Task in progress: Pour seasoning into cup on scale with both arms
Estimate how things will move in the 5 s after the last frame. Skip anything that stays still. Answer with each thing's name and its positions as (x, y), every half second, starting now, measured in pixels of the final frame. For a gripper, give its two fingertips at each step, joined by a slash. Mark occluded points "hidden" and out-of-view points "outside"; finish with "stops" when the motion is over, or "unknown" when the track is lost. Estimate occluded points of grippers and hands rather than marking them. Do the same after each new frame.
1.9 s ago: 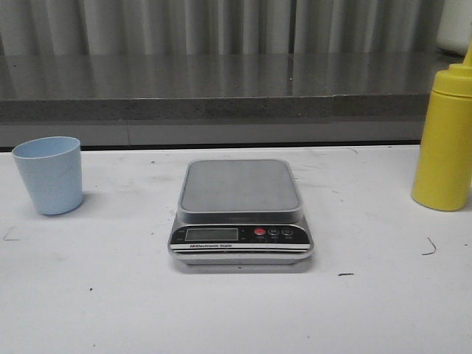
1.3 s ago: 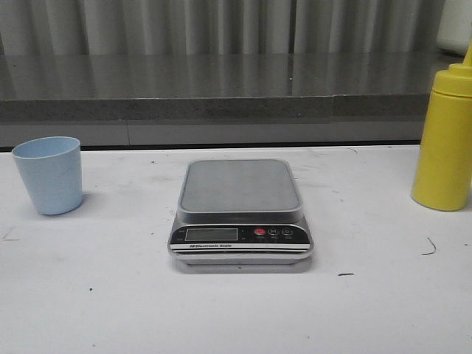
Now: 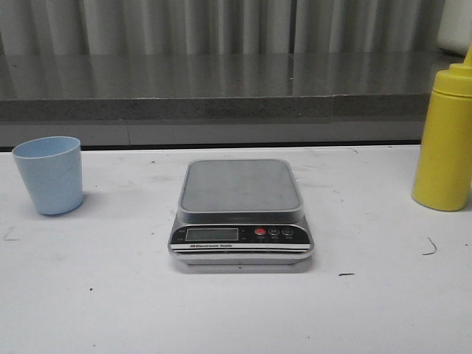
light blue plastic cup: (49, 176) (49, 176) (49, 176) (49, 176) (49, 176) (50, 173) (72, 146) (161, 82) (235, 129) (239, 148) (235, 149)
robot's left gripper: outside outside outside outside/(5, 114) outside/(38, 168) (17, 169)/(29, 169) (26, 126)/(28, 126) (142, 49)/(144, 49) (214, 102)/(215, 102) (219, 122)/(221, 122) (198, 111)/(232, 112)

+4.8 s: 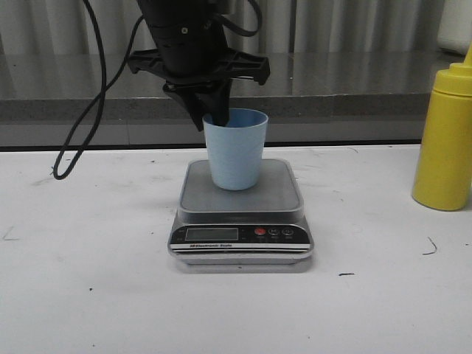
yellow squeeze bottle: (450, 133) (450, 133) (450, 133) (450, 133) (450, 133) (450, 133) (450, 133) (450, 133) (450, 133) (448, 132) (445, 81)
robot's left gripper: (211, 119)/(227, 119) (156, 29)/(196, 27) outside outside outside stops
robot's right gripper: outside outside outside outside outside outside outside (460, 149)/outside (431, 140)/outside (424, 146)/(468, 146) (421, 97)/(463, 82)

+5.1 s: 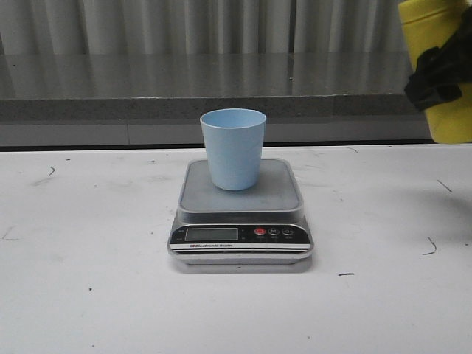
yellow squeeze bottle: (445, 65) (378, 34) (348, 30) (326, 33) (359, 23) (421, 5) (462, 32) (469, 71) (460, 98) (448, 120) (443, 129)
robot's right gripper: (416, 84)/(456, 64) (365, 50)/(379, 8) (347, 62)/(337, 20) (331, 44)/(315, 3) (333, 43)/(320, 1) outside (457, 13)/outside (467, 74)/outside (434, 108)/(469, 100) (418, 139)/(450, 132) (418, 146)/(449, 138)

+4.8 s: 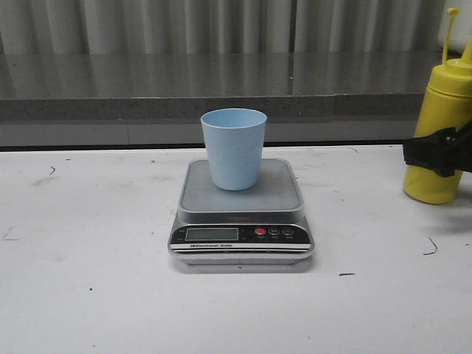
robot's right gripper: (417, 145)/(448, 137) (416, 146)/(453, 137) (423, 150)/(461, 141) (469, 146)/outside outside outside outside outside outside outside outside

